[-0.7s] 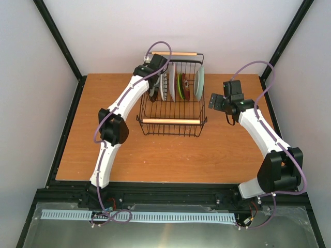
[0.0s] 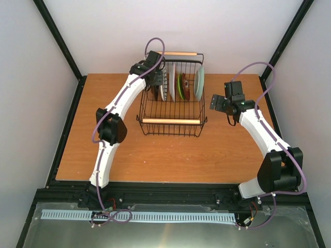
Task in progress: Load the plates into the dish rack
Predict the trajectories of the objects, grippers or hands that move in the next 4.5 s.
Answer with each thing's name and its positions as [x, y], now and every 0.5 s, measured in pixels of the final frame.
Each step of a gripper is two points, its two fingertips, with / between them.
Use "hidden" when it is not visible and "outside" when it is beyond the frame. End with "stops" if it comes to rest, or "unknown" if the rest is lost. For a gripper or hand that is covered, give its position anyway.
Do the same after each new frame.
robot's left gripper: [149, 79]/[157, 79] [143, 77]/[156, 77] [125, 70]/[143, 68] [91, 95]/[110, 88] [89, 108]/[106, 101] [90, 115]/[108, 112] [94, 116]/[112, 115] stops
robot's right gripper: [214, 102]/[233, 106] [213, 102]/[232, 106] [213, 101]/[232, 106] [222, 98]/[242, 101] [225, 104]/[246, 108] [226, 104]/[246, 107] [226, 115]/[245, 117] [225, 120]/[242, 121] [224, 116]/[242, 116] [221, 116]/[240, 115]

